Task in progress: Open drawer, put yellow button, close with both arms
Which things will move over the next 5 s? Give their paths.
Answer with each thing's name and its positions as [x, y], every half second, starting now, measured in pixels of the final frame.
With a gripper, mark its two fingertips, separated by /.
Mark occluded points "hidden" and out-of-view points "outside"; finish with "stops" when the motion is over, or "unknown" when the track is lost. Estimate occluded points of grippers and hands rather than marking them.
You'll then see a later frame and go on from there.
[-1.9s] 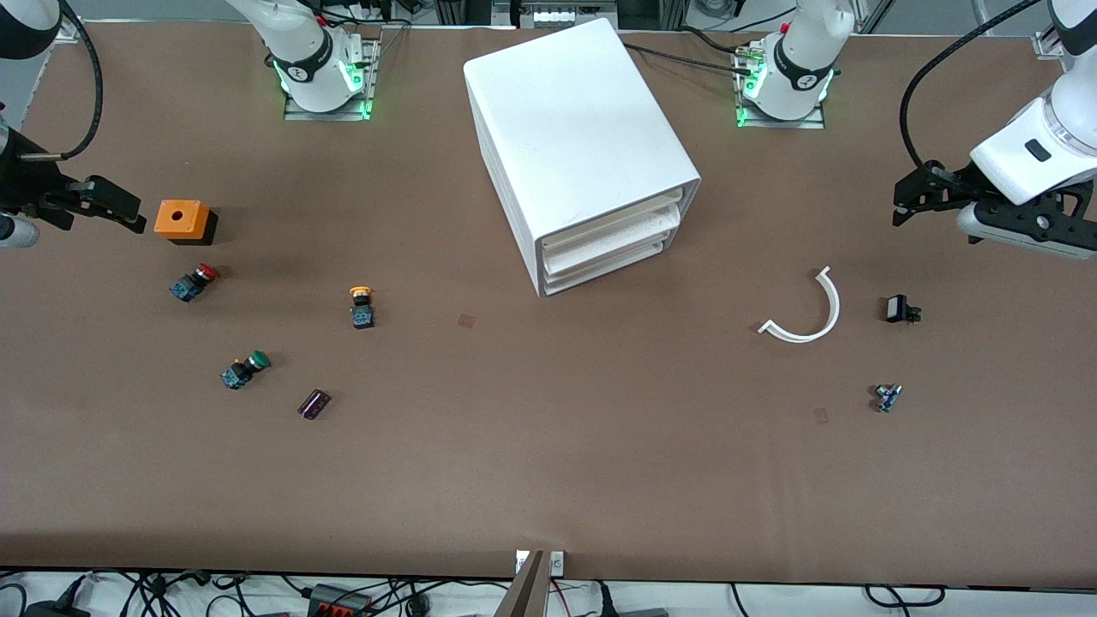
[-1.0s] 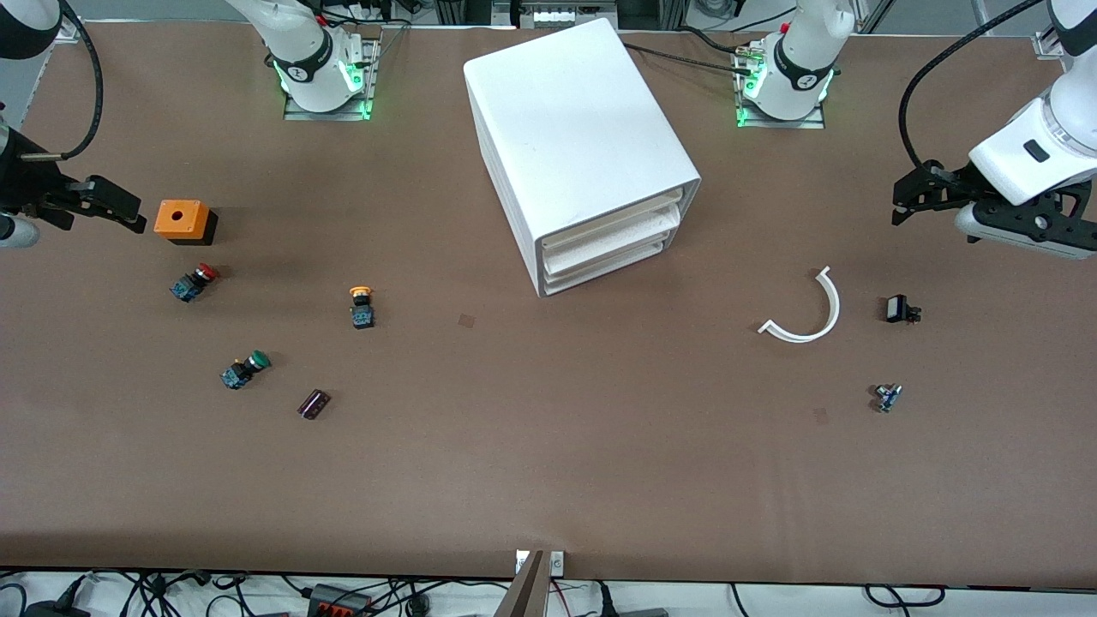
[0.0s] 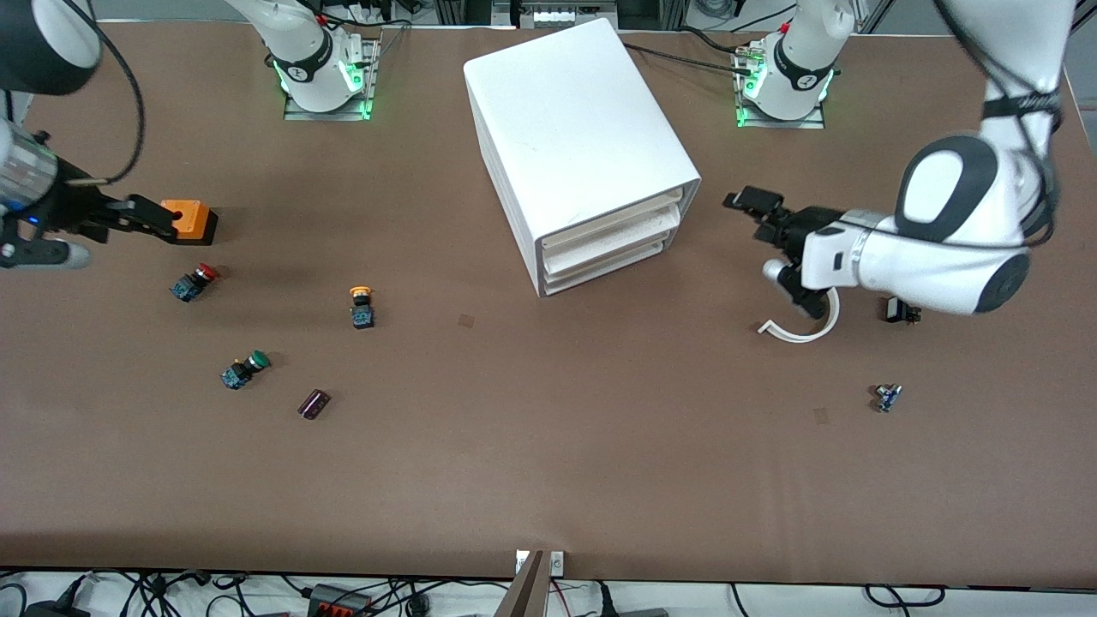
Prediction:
yellow button: [362, 307] [362, 307] [362, 307] [362, 307] [362, 307] [362, 307] [357, 312] [358, 315] [423, 291] [487, 268] [559, 250]
white drawer: [579, 151] [579, 151] [579, 151] [579, 151] [597, 186] [623, 238] [631, 253] [636, 262] stops
robot's left gripper: [729, 200]/[758, 230] [675, 224]/[679, 256] [644, 207]/[644, 226] [636, 207]/[636, 211] [651, 239]/[651, 244] [681, 303]/[682, 308] [691, 320]/[691, 324] [701, 321]/[704, 338] [739, 309]/[753, 332] [816, 317]/[858, 349] [860, 340]/[920, 365]
robot's right gripper: [106, 236]/[170, 237] [218, 288]/[275, 280] [294, 322]/[345, 312] [334, 327]/[379, 317] [336, 318]/[380, 308] [339, 313]/[380, 304] [352, 306]/[370, 303] [341, 313]/[363, 315] [379, 293]/[398, 303] [483, 255]/[498, 274] [566, 242]/[576, 262]

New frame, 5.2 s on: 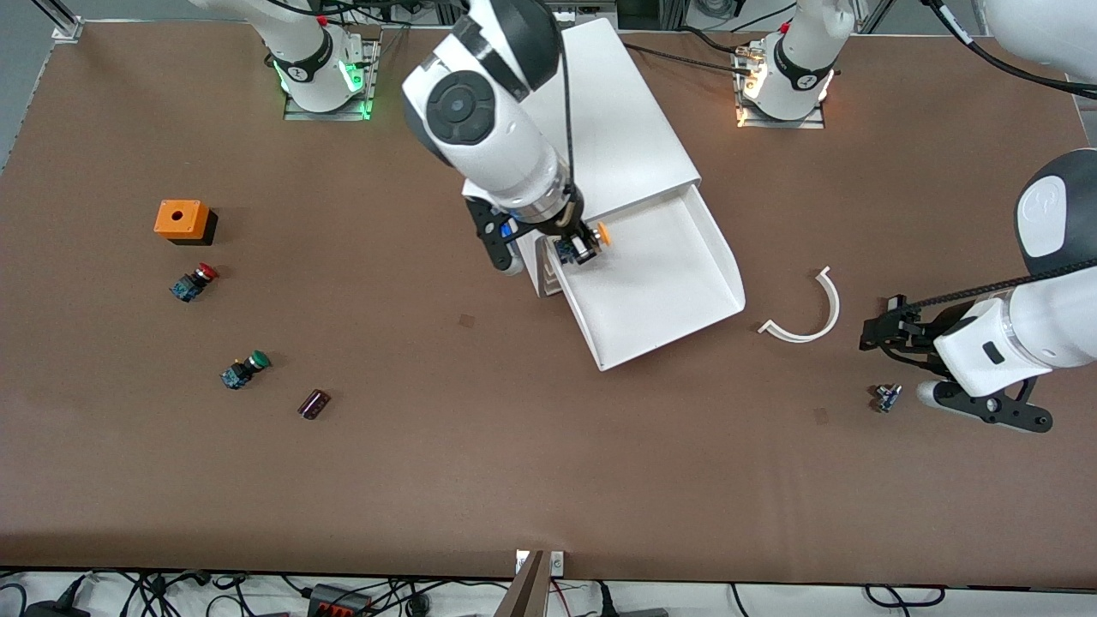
yellow button: [584, 243] [612, 248] [627, 264] stops
robot's left gripper: [863, 344]/[925, 361] [870, 343]/[934, 348] [871, 336]/[935, 340] [870, 336]/[934, 340] [870, 336]/[934, 340] [868, 335]/[932, 340] [860, 330]/[924, 329] [799, 329]/[861, 321] [709, 367]/[764, 349] [664, 373]/[716, 359] [648, 352]/[698, 338]
robot's right gripper: [585, 233]/[595, 253] [614, 235]/[624, 254] [630, 255]/[638, 274] [634, 258]/[643, 277] [631, 251]/[646, 287] [626, 254]/[642, 300] [546, 266]/[563, 317] [427, 278]/[463, 322] [333, 297]/[381, 332] [240, 316]/[295, 341] [158, 313]/[215, 332]

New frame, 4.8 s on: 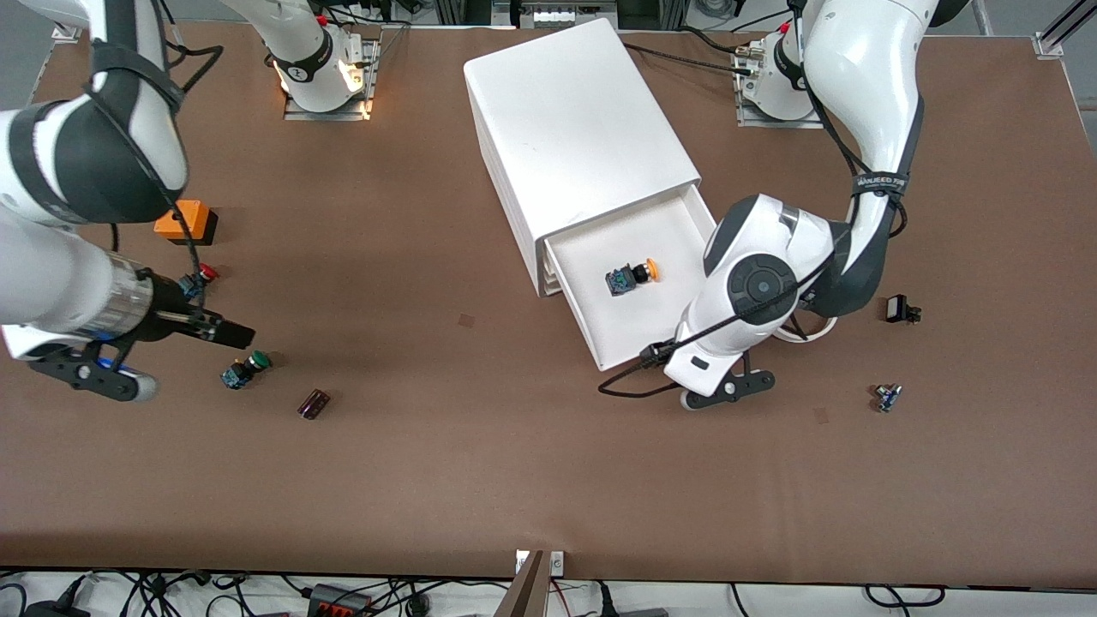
white drawer: [636, 262] [624, 238] [603, 197] [586, 163] [579, 151] stops
robot's left gripper: [655, 361]/[705, 347] [640, 329]/[690, 316] [620, 294]/[669, 281] [601, 252]/[650, 243] [597, 240]/[645, 232] [630, 275]/[682, 267] [767, 327]/[827, 329] [867, 278]/[934, 290] [892, 220]/[963, 231] [882, 214]/[952, 226] [882, 214]/[952, 226]
robot's right gripper: [191, 316]/[247, 337] [87, 291]/[147, 306] [22, 265]/[90, 273] [18, 261]/[88, 269] [29, 253]/[99, 260] [44, 245]/[112, 251] [48, 243]/[116, 250] [50, 243]/[118, 249] [53, 244]/[120, 249] stops

